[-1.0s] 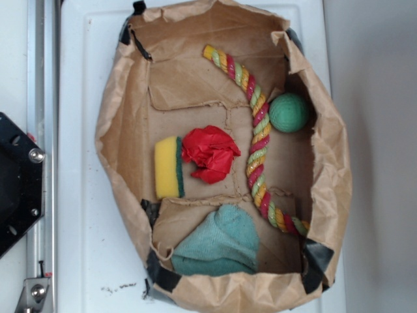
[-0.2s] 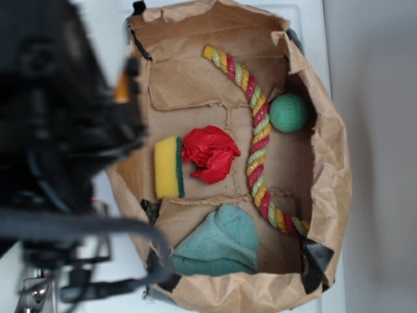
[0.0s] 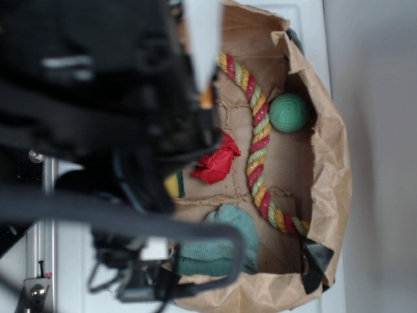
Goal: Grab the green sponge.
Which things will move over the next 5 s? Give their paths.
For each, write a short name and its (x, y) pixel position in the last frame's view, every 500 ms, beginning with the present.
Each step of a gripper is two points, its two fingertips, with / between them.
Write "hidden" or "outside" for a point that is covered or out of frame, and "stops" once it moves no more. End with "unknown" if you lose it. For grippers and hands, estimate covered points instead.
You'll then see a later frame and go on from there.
crumpled red paper: (210, 154) (210, 154) (210, 154) (210, 154) (210, 154) (210, 154) (210, 154) (210, 153) (210, 148) (207, 143) (203, 139)
black robot gripper: (199, 121)/(134, 163) (212, 118)/(150, 163) (215, 117)/(153, 163) (208, 120)/(152, 162) (201, 123)/(151, 160) (193, 131)/(145, 165) (199, 140)/(149, 173) (200, 141)/(151, 170) (208, 145)/(163, 155) (203, 143)/(158, 153) (191, 147)/(149, 154)

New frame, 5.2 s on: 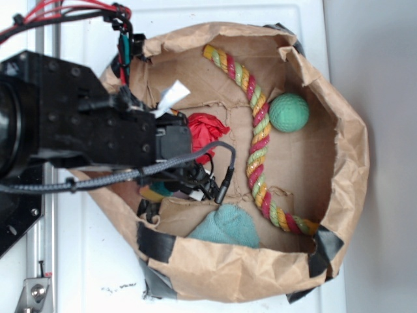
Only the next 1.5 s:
yellow and green sponge: (162, 171) (171, 170) (169, 170) (178, 165)
black robot gripper: (186, 149)/(145, 155) (191, 161)/(162, 150) (187, 162)/(161, 152) (197, 156)/(169, 145)

